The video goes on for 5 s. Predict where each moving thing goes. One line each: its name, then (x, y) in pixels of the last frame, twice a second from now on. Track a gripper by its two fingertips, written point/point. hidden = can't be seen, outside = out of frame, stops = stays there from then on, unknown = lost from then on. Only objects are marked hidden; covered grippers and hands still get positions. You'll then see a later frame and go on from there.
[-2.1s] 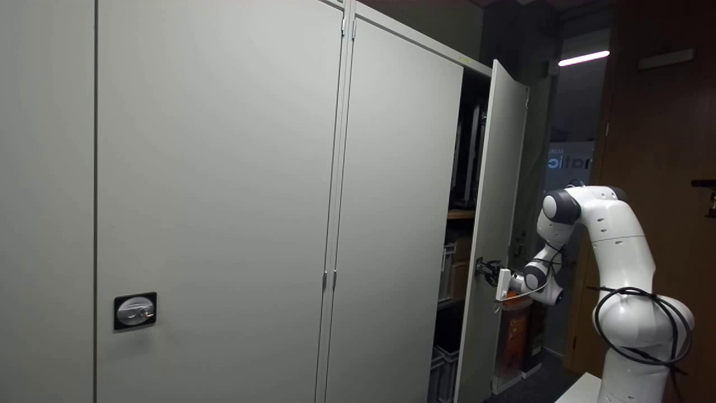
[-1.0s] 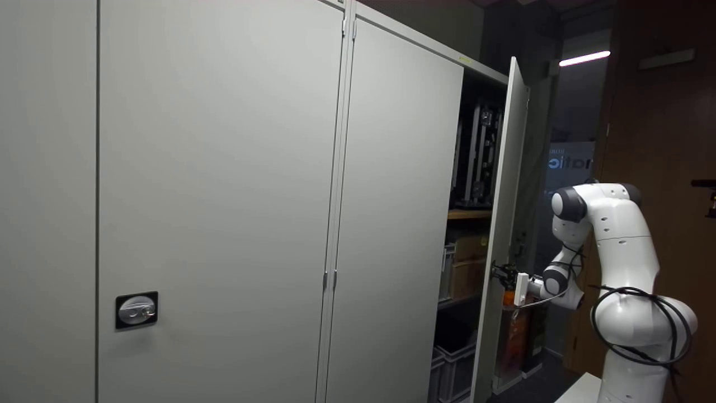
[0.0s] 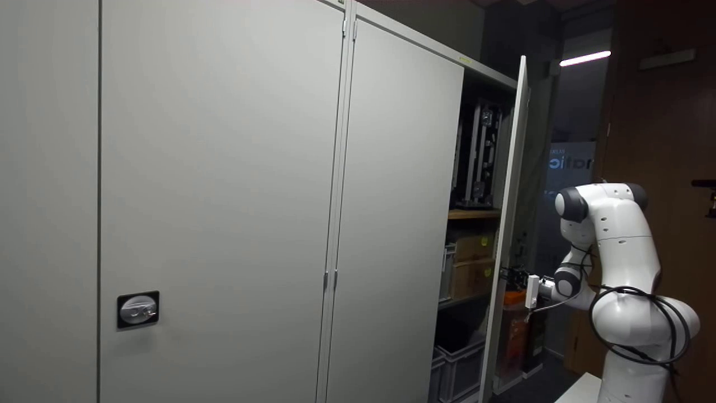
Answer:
grey metal cabinet door: (508, 247) (510, 249) (512, 249) (516, 250) (519, 251) stops
gripper: (500, 275)/(500, 269) (503, 276)/(503, 270) (506, 276)/(507, 270) (512, 278)/(513, 272) (518, 279)/(518, 273) (521, 279)/(521, 273) (526, 280)/(526, 274) (532, 281)/(532, 275) (534, 281)/(534, 275) (547, 282)/(547, 266) (549, 283)/(549, 266)

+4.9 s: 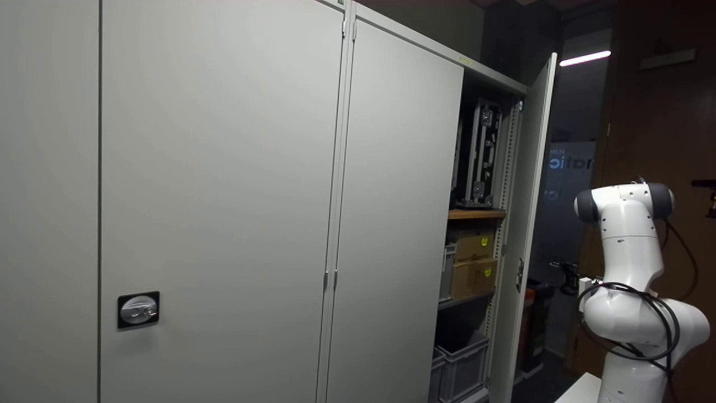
gripper: (550, 282)/(550, 265) (550, 289)/(548, 272) (559, 297)/(554, 283) (562, 299)/(556, 288) (561, 298)/(556, 291) (558, 295)/(555, 293) (552, 290)/(551, 290) (543, 282)/(544, 284) (536, 278)/(538, 282) (522, 274)/(522, 278) (503, 274)/(498, 277)

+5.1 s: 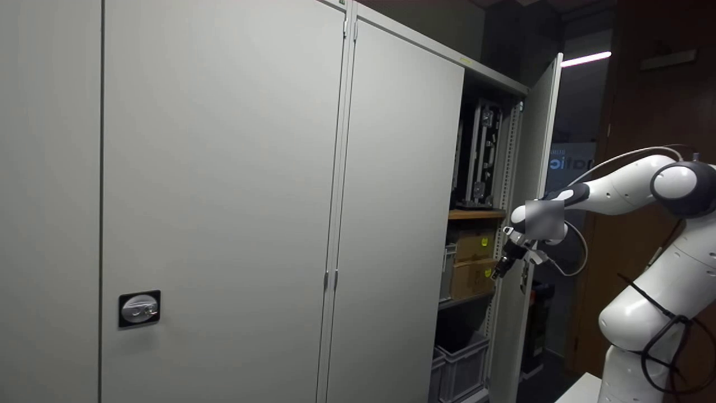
gripper: (499, 276)/(493, 279) (486, 281)/(475, 282) (479, 279)/(465, 279) (478, 277)/(461, 276) (482, 273)/(464, 269) (483, 257)/(465, 252) (472, 252)/(454, 250) (470, 253)/(452, 252) (480, 254)/(461, 251) (491, 255)/(472, 252) (499, 257)/(481, 254)

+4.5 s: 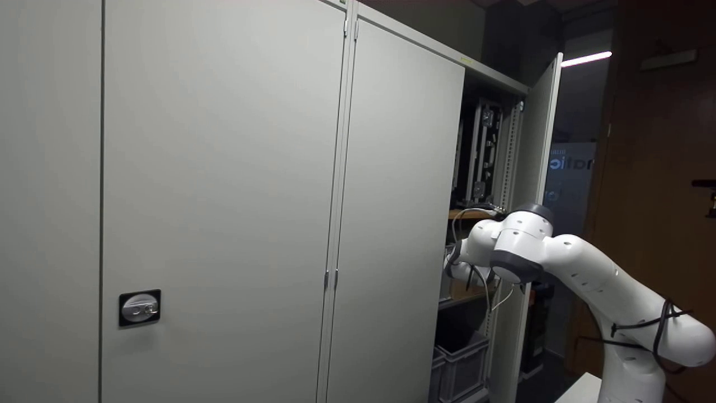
gripper: (491, 255)/(471, 252) (499, 257)/(480, 254) (503, 257)/(483, 253) (502, 256)/(482, 252) (498, 255)/(479, 251) (500, 257)/(481, 253) (509, 260)/(490, 256) (518, 262)/(500, 258) (515, 261)/(508, 259) (522, 263)/(522, 263) (532, 265)/(532, 265)

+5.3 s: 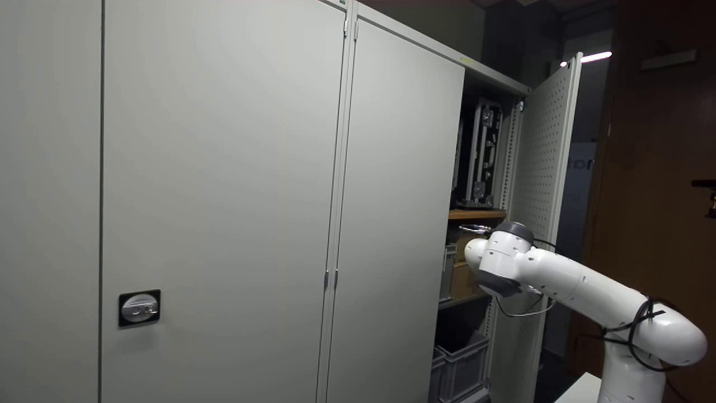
grey metal cabinet door: (535, 254) (539, 254) (542, 255) (545, 255) (548, 256) (551, 256) (555, 256) (558, 257) (562, 257) (565, 257) (568, 257)
gripper: (536, 267)/(536, 267) (545, 269)/(545, 269) (552, 270)/(552, 270) (555, 270)/(555, 270) (561, 269)/(561, 269) (567, 267)/(566, 267) (573, 267)/(573, 267) (580, 267)/(580, 267) (585, 266)/(585, 266) stops

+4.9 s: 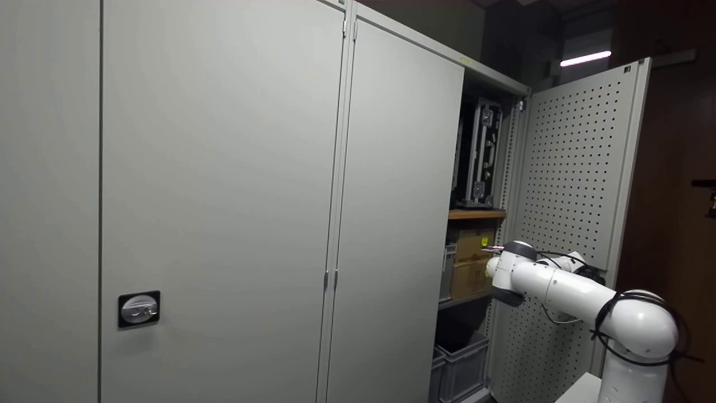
grey metal cabinet door: (567, 257) (570, 257) (574, 258) stops
gripper: (588, 265)/(588, 265) (594, 265)/(594, 264) (600, 264)/(600, 264) (606, 263)/(606, 263) stops

